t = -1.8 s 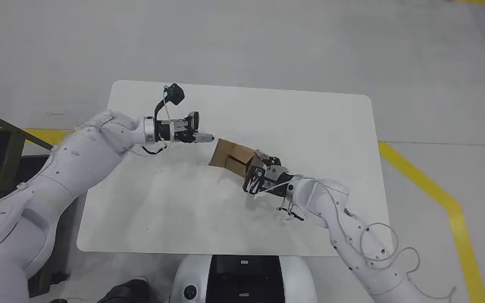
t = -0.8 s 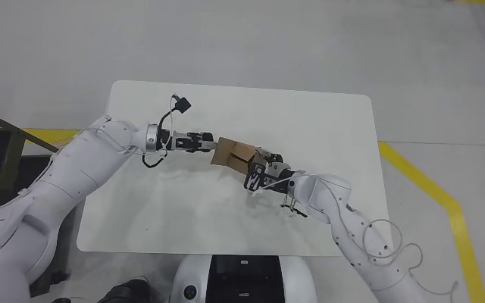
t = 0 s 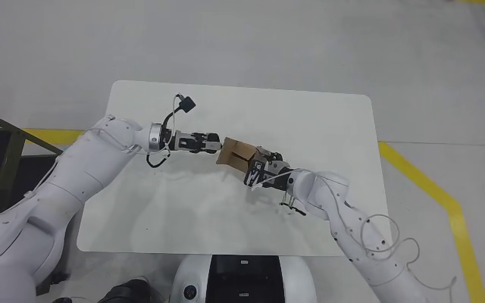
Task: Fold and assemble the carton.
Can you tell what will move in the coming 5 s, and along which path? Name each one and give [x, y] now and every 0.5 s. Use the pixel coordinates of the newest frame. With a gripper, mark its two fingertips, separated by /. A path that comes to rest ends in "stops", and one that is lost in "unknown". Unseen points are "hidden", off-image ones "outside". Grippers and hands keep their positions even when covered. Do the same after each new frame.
brown cardboard carton: [241, 158] [239, 158] [240, 159] [241, 164] [246, 165] [251, 168] [249, 169] [247, 170] [244, 170] [241, 166] [239, 161]
robot's left gripper: [219, 144]/[222, 147] [220, 148]/[222, 151] [223, 143]/[224, 146] [216, 143]/[218, 145] [213, 142]/[215, 143] [214, 146]/[217, 147] [215, 147]/[218, 148] [218, 149]/[222, 149] [219, 147]/[223, 147] [218, 146]/[222, 147] [210, 148]/[213, 149]
robot's right gripper: [248, 173]/[255, 154] [247, 174]/[254, 155] [248, 178]/[256, 156] [246, 193]/[258, 151] [242, 190]/[257, 148] [248, 188]/[263, 147] [255, 191]/[264, 150] [251, 190]/[257, 150] [244, 188]/[246, 163] [241, 176]/[245, 155] [246, 176]/[253, 151]

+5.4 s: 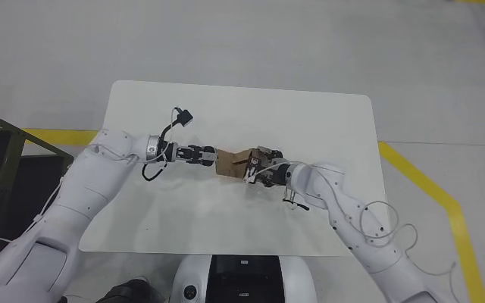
robot's left gripper: [215, 157]/[218, 157] [212, 156]/[215, 155] [206, 148]/[212, 146] [203, 151]/[208, 150] [207, 151]/[207, 151] [209, 154]/[209, 154] [219, 153]/[219, 153] [225, 150]/[226, 150] [209, 144]/[209, 144] [207, 142]/[208, 142] [204, 147]/[206, 147]
robot's right gripper: [251, 180]/[259, 149] [246, 188]/[258, 145] [250, 190]/[267, 148] [249, 193]/[264, 154] [248, 192]/[263, 153] [248, 190]/[263, 152] [247, 190]/[262, 153] [246, 191]/[261, 155] [244, 190]/[259, 153] [242, 181]/[251, 158] [242, 174]/[252, 150]

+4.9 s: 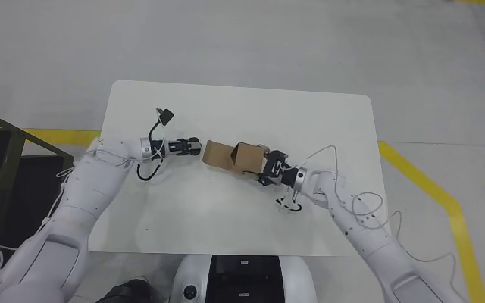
brown cardboard carton: [234, 157] [236, 155] [242, 155] [246, 154] stops
robot's left gripper: [201, 145]/[203, 145] [211, 148]/[212, 147] [221, 146]/[221, 145] [229, 149]/[229, 149] [233, 151]/[234, 150] [234, 149]/[235, 149] [235, 147]/[235, 147] [232, 147]/[232, 147] [236, 150]/[236, 150] stops
robot's right gripper: [242, 174]/[252, 151] [243, 174]/[253, 150] [244, 172]/[255, 148] [245, 171]/[255, 147] [246, 170]/[257, 146] [246, 170]/[258, 146] [245, 169]/[257, 145] [244, 169]/[256, 145] [242, 177]/[260, 141] stops

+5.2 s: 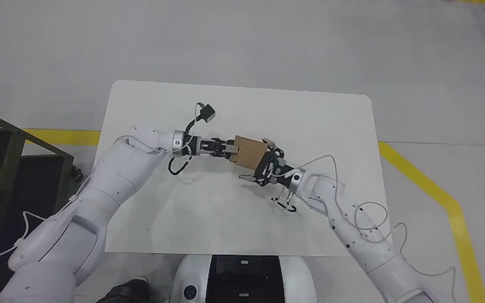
robot's left gripper: [240, 150]/[240, 150] [237, 148]/[238, 148] [238, 145]/[238, 145] [237, 143]/[238, 142] [239, 142]/[239, 141] [235, 137]/[235, 136] [234, 136]/[234, 135] [235, 138]/[235, 138] stops
robot's right gripper: [237, 180]/[258, 140] [240, 175]/[263, 137] [239, 175]/[261, 137] [239, 175]/[261, 137] [239, 170]/[257, 139] [242, 162]/[257, 138] [241, 163]/[256, 139] [241, 163]/[256, 139] [238, 169]/[255, 140] stops

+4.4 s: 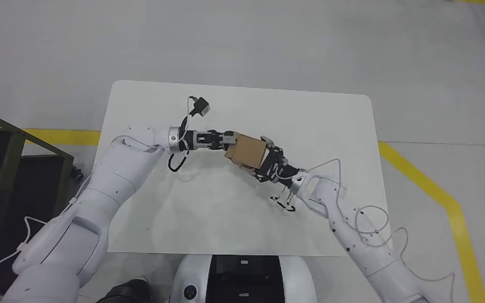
robot's right gripper: [238, 170]/[256, 139] [237, 171]/[256, 139] [237, 168]/[255, 139] [235, 175]/[258, 136] [232, 176]/[256, 137] [230, 175]/[254, 136] [233, 173]/[258, 135] [238, 162]/[255, 137] [239, 159]/[257, 134] stops

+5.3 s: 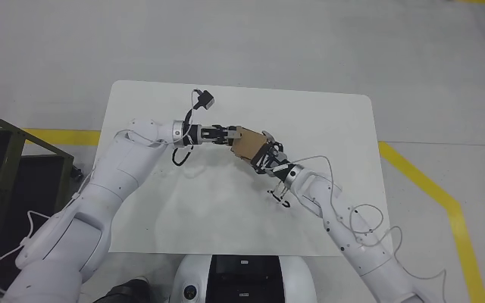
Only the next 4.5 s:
brown cardboard carton: [249, 145] [248, 146] [246, 147] [243, 148] [240, 149] [242, 153] [246, 160] stops
robot's left gripper: [243, 135]/[243, 135] [244, 137]/[245, 137] [234, 132]/[234, 131] [234, 129]/[234, 129] [237, 130]/[238, 129] [226, 128]/[226, 127] [217, 129]/[219, 126] [208, 124]/[211, 120] [187, 103]/[191, 103] [186, 102]/[190, 103]
robot's right gripper: [239, 160]/[256, 136] [235, 163]/[252, 138] [238, 162]/[254, 138] [234, 164]/[249, 140] [231, 167]/[245, 142] [238, 167]/[254, 143] [241, 182]/[259, 147] [255, 177]/[281, 140] [268, 167]/[303, 134] [268, 167]/[303, 134]

